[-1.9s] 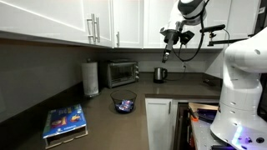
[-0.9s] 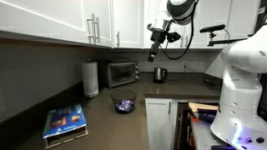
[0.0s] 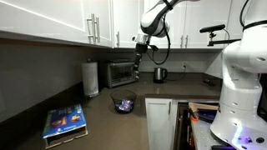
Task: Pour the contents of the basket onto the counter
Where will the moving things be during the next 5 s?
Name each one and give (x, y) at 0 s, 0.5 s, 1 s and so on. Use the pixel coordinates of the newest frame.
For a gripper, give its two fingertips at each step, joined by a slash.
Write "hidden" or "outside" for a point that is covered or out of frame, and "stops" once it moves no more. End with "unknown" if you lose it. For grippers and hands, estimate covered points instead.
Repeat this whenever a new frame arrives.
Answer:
black wire basket: (123, 101) (123, 101) (123, 101) (123, 101) (123, 101) (123, 101) (124, 101) (126, 101) (127, 101) (125, 98) (121, 93)
blue snack packet: (126, 103) (126, 103) (126, 103) (126, 103) (126, 103) (126, 103) (127, 103) (129, 104) (130, 104) (128, 100) (122, 94)
blue snack packet: (122, 107) (122, 107) (122, 107) (122, 107) (122, 107) (122, 107) (122, 106) (124, 107) (124, 106) (122, 103) (117, 98)
blue snack packet: (128, 107) (128, 107) (128, 107) (128, 107) (128, 107) (128, 107) (128, 106) (131, 107) (132, 107) (131, 104) (126, 99)
blue snack packet: (125, 108) (125, 108) (125, 108) (125, 108) (125, 108) (125, 108) (125, 108) (127, 109) (128, 109) (126, 107) (122, 101)
gripper: (137, 68)/(135, 71) (132, 76)/(130, 79) (130, 81)/(128, 85) (129, 82)/(128, 86) (129, 89)/(127, 94) (125, 93)/(124, 95) (125, 95)/(124, 96) (127, 97)/(127, 97) (130, 95)/(130, 95) (128, 89)/(127, 89) (124, 83)/(124, 84)

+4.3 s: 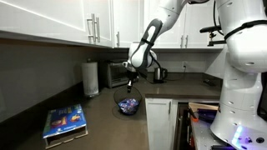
black wire basket: (128, 100) (123, 95) (118, 91) (117, 88) (119, 87) hidden hidden hidden hidden hidden hidden
blue snack packet: (130, 103) (125, 97) (119, 91) (118, 88) (120, 87) hidden hidden (117, 109) stops
blue snack packet: (124, 105) (120, 100) (115, 95) (115, 92) (117, 90) hidden hidden hidden (95, 127) stops
blue snack packet: (133, 107) (128, 101) (124, 96) (123, 93) (125, 91) hidden hidden hidden (136, 110) stops
blue snack packet: (129, 109) (124, 104) (119, 98) (119, 95) (121, 94) hidden hidden hidden (127, 108) stops
gripper: (129, 92)/(129, 93) (126, 85)/(126, 85) (121, 82)/(121, 82) (118, 74)/(117, 75) (121, 75)/(121, 75) (124, 73)/(124, 74) (126, 69)/(126, 70) (127, 67)/(127, 68) (127, 65)/(127, 66) (125, 69)/(125, 69) (127, 70)/(127, 70)

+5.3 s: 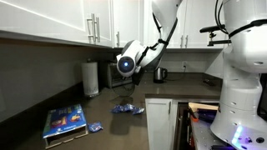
black wire basket: (122, 84) (122, 88) (122, 92) (122, 93) (123, 97) (126, 108) (127, 123) (125, 136) (119, 132) (113, 123) (114, 122)
gripper: (127, 72)/(127, 72) (127, 75)/(127, 76) (126, 80)/(126, 80) (125, 83)/(125, 83) (124, 82)/(124, 82) (124, 94)/(124, 94) (121, 107)/(121, 107) (117, 122)/(117, 122) (110, 121)/(111, 121) (105, 109)/(105, 109) (106, 108)/(106, 108)

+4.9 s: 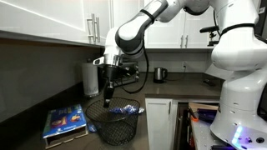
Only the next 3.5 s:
black wire basket: (113, 120) (116, 126) (118, 132) (116, 137) (115, 143) (113, 147) stops
gripper: (106, 107)/(106, 107) (107, 112)/(107, 112) (108, 117)/(108, 118) (105, 124)/(106, 124) (101, 133)/(102, 133) (100, 140)/(101, 142) (99, 137)/(104, 144) (99, 125)/(106, 136)

